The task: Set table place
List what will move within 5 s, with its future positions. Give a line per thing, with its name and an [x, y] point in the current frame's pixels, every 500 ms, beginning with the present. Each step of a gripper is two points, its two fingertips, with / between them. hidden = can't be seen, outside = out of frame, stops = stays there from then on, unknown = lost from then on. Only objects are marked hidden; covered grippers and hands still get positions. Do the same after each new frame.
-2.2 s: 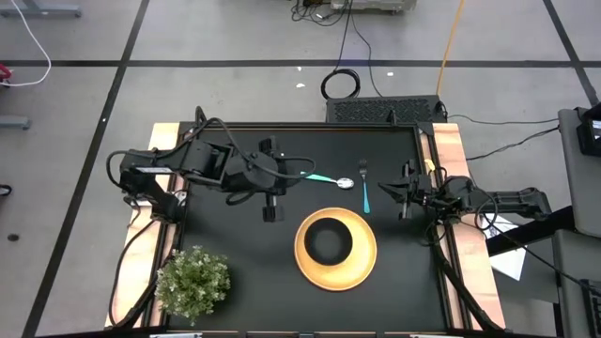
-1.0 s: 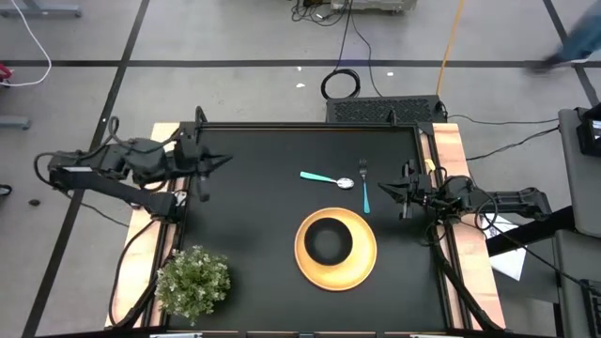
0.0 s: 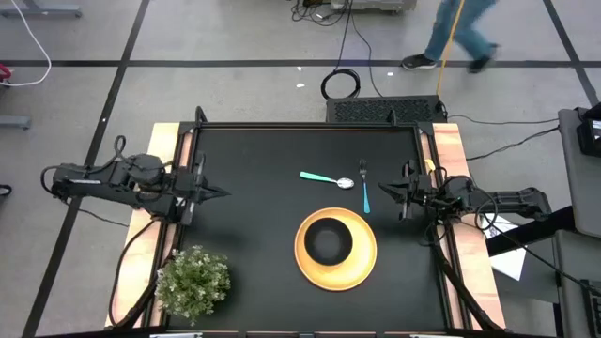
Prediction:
left gripper: [231, 195]/[231, 193] [232, 208]/[232, 207] [235, 212]/[235, 210] [233, 205]/[233, 203] [235, 202]/[235, 201] [236, 202]/[236, 200] [234, 196]/[234, 194] [231, 188]/[231, 186] stops
right gripper: [377, 185]/[378, 183] [377, 185]/[378, 183] [377, 185]/[378, 183] [377, 185]/[378, 183] [380, 175]/[382, 171] [382, 162]/[388, 153] [377, 161]/[383, 148] [370, 161]/[374, 147] [367, 156]/[375, 146] [360, 176]/[369, 164] [360, 180]/[371, 170]

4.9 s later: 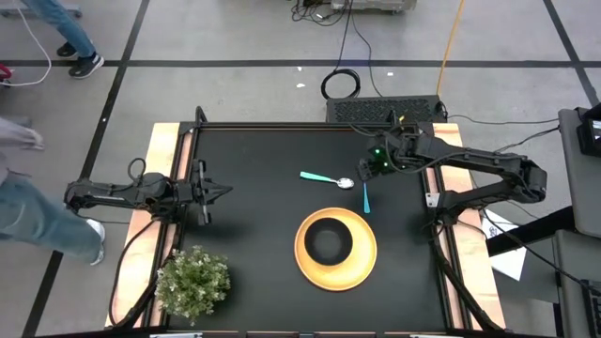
right gripper: [360, 179]/[371, 169] [361, 185]/[374, 175] [361, 189]/[376, 181] [361, 191]/[376, 184] [360, 192]/[376, 187] [360, 192]/[375, 188] [361, 192]/[375, 189] [362, 192]/[371, 189] [361, 190]/[367, 188] [361, 188]/[372, 184] [360, 190]/[372, 186]

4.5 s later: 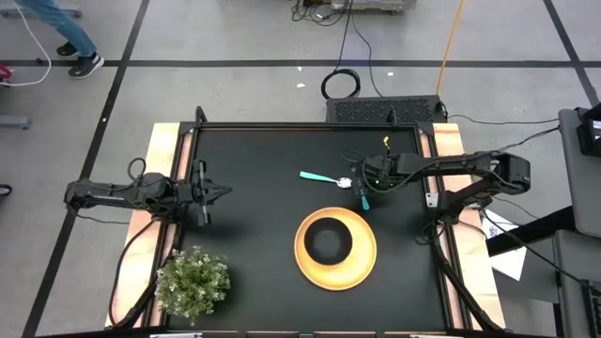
right gripper: [361, 188]/[372, 184] [360, 190]/[372, 186] [359, 192]/[373, 187] [359, 192]/[373, 188] [358, 192]/[372, 188] [358, 192]/[371, 188] [360, 191]/[368, 188] [360, 189]/[366, 187] [364, 189]/[371, 186] [361, 185]/[373, 179] [359, 178]/[374, 171]

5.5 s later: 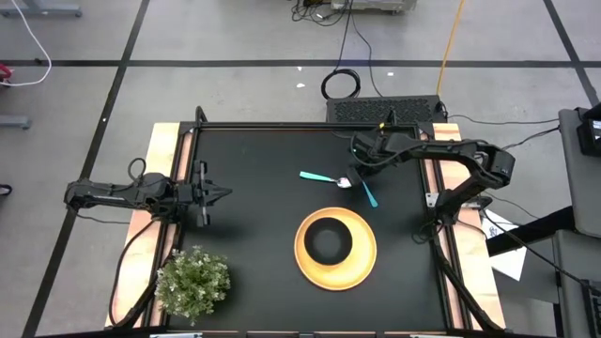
right gripper: [359, 179]/[374, 172] [359, 183]/[374, 176] [360, 187]/[374, 180] [362, 188]/[372, 183] [363, 187]/[368, 184] [364, 187]/[368, 184] [364, 186]/[369, 183] [366, 185]/[371, 182] [365, 182]/[370, 179] [367, 185]/[371, 183] [368, 195]/[373, 192]

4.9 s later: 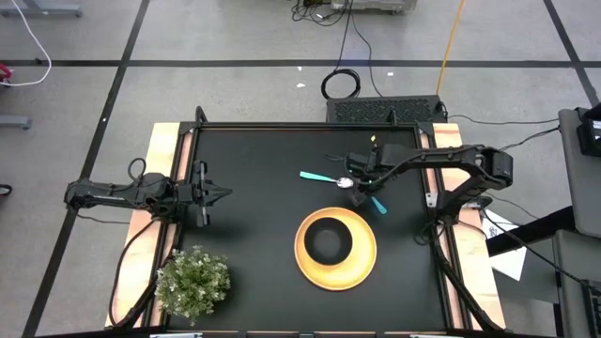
fork with blue handle: [369, 192] [368, 193] [374, 193] [377, 207] [375, 212] [372, 220] [369, 228] [367, 235] [365, 241] stops
right gripper: [368, 194]/[373, 192] [367, 195]/[372, 192] [373, 195]/[377, 192] [375, 208]/[380, 206] [373, 214]/[378, 212] [370, 222]/[375, 220] [367, 230]/[372, 228] [365, 237]/[370, 235] [363, 243]/[367, 241] stops

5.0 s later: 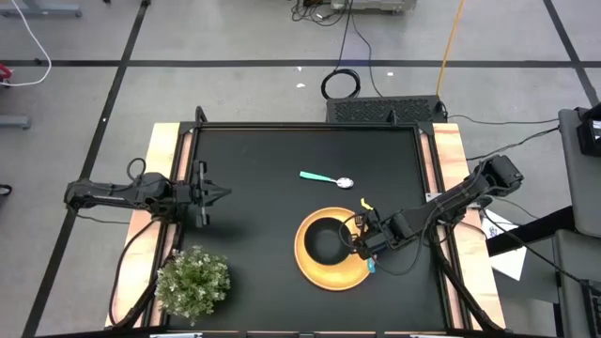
fork with blue handle: [365, 245] [364, 241] [361, 243] [359, 246] [357, 247] [356, 246] stops
right gripper: [363, 247]/[368, 245] [362, 243]/[367, 241] [360, 245]/[364, 243] [357, 248]/[361, 246] [355, 249]/[359, 247] [354, 248]/[359, 246] [354, 247]/[358, 245] [352, 247]/[356, 245] stops

